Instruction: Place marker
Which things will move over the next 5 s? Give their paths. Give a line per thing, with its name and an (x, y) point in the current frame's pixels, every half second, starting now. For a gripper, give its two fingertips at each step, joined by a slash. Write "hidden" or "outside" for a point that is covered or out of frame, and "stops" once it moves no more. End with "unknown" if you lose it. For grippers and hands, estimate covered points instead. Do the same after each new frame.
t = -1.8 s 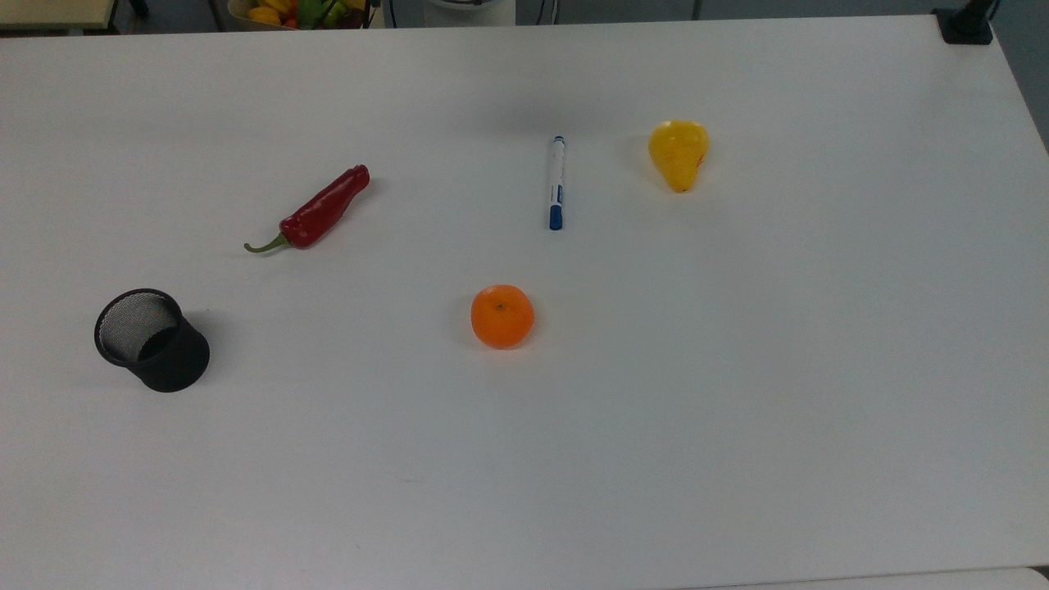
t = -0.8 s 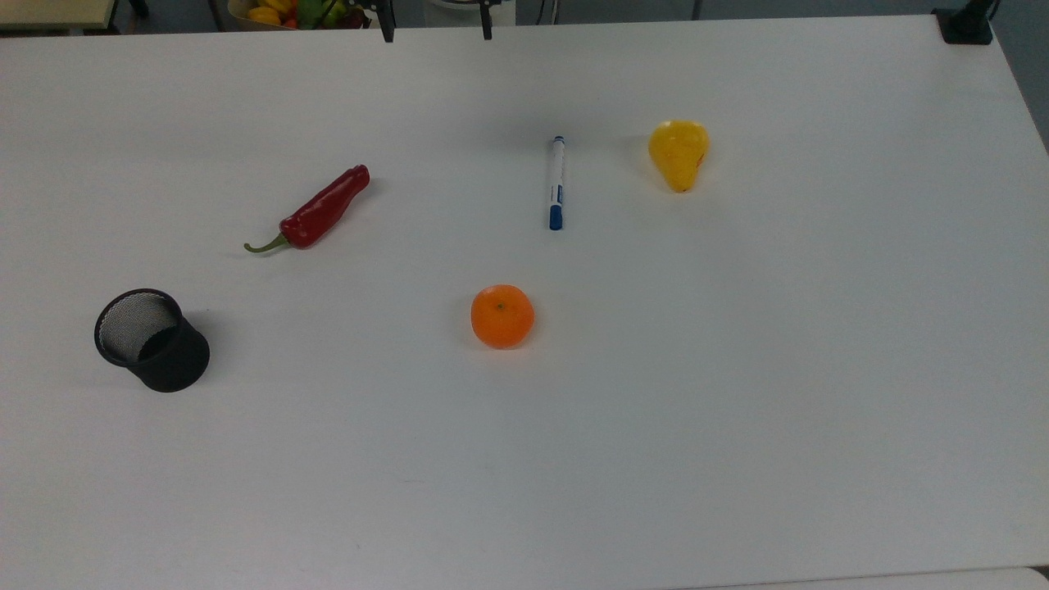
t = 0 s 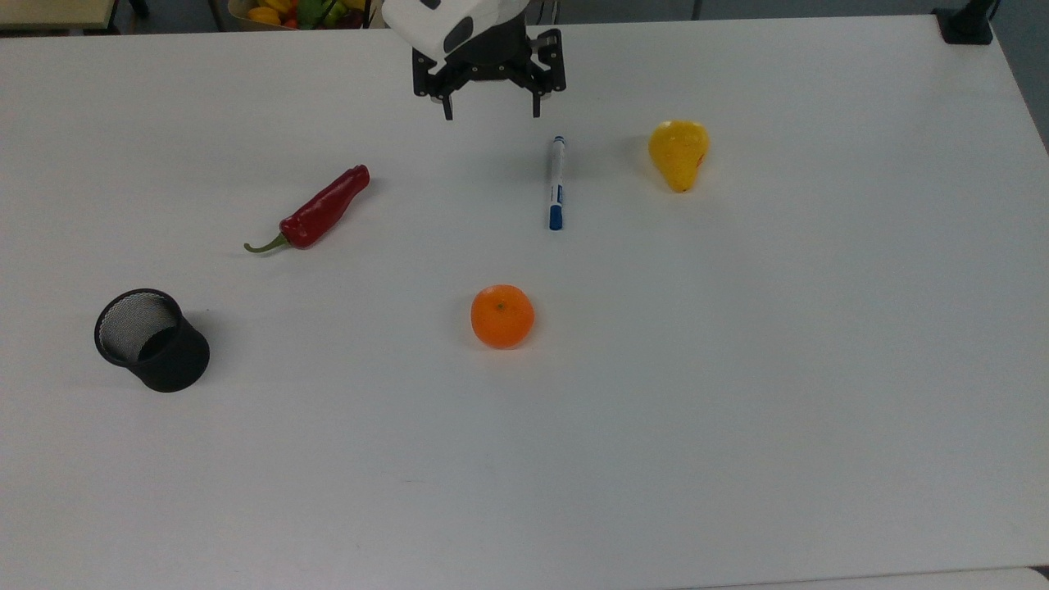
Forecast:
white marker with blue cap: (557, 184) (557, 184) (557, 184) (557, 184) (557, 184) (557, 184) (554, 184) (542, 176) (508, 150) (423, 110) (286, 101)
gripper: (452, 116)/(532, 113) (481, 145)/(554, 142) (504, 169)/(564, 167) (512, 185)/(565, 186) (523, 196)/(573, 200) (524, 202)/(572, 205) (538, 211)/(564, 213) (542, 213)/(554, 213) (507, 180)/(520, 181) (409, 134)/(424, 135) (267, 117)/(284, 119)

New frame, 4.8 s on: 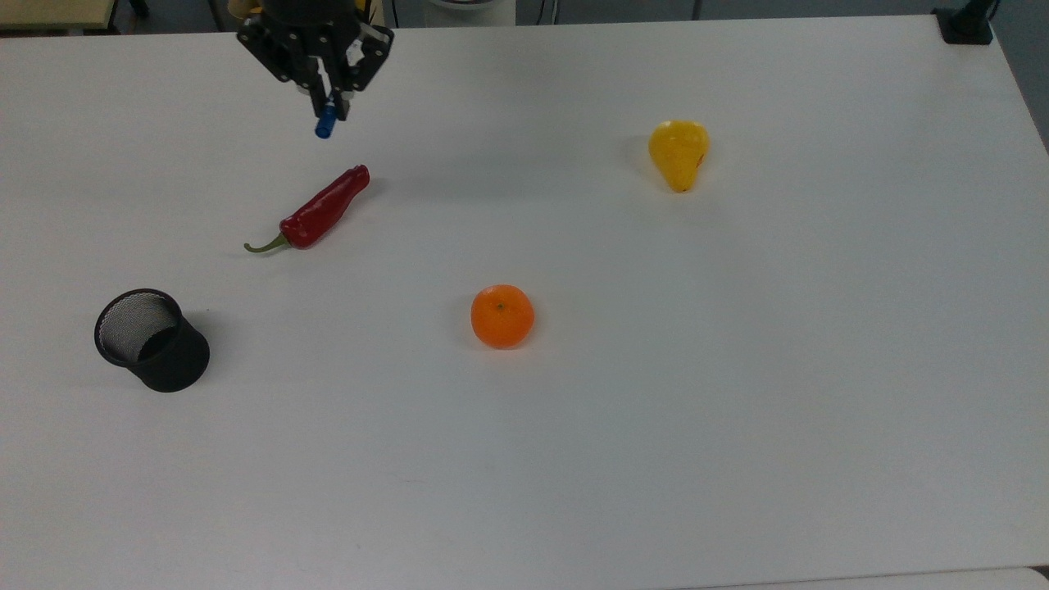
white marker with blue cap: (344, 95) (187, 131) (98, 199) (69, 255) (64, 293) (83, 318) (118, 336) (139, 343) stops
gripper: (323, 116)/(339, 118) (141, 148)/(159, 153) (61, 207)/(76, 214) (31, 260)/(43, 268) (31, 298)/(43, 305) (50, 326)/(62, 334) (71, 338)/(85, 347) (71, 330)/(114, 357) (63, 316)/(125, 354) (62, 247)/(124, 283) (149, 88)/(215, 113)

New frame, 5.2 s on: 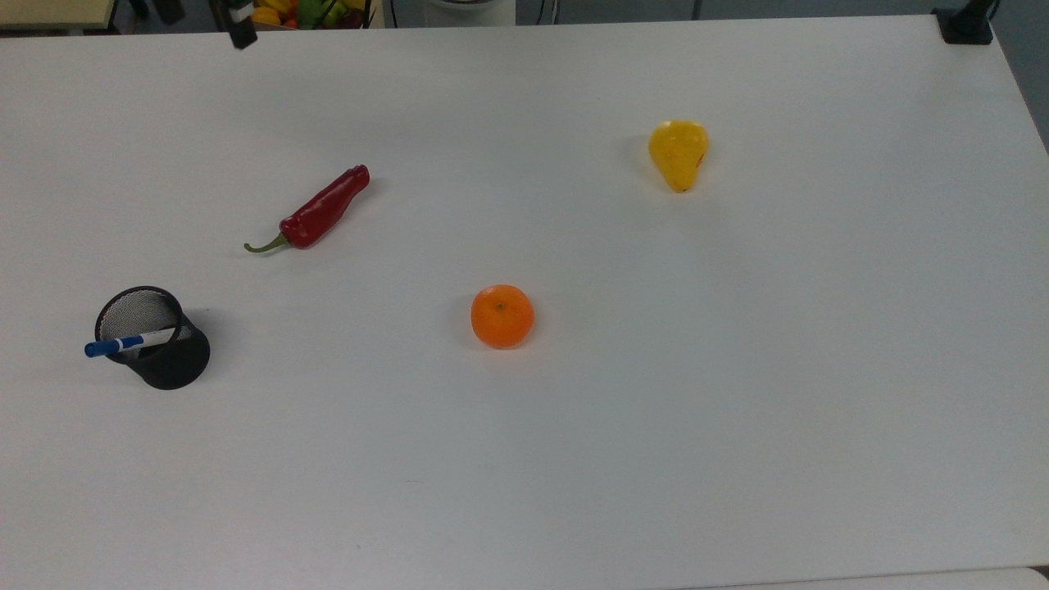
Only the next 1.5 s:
gripper: (178, 27)/(244, 49) outside outside/(469, 4) (355, 12)/(446, 13)

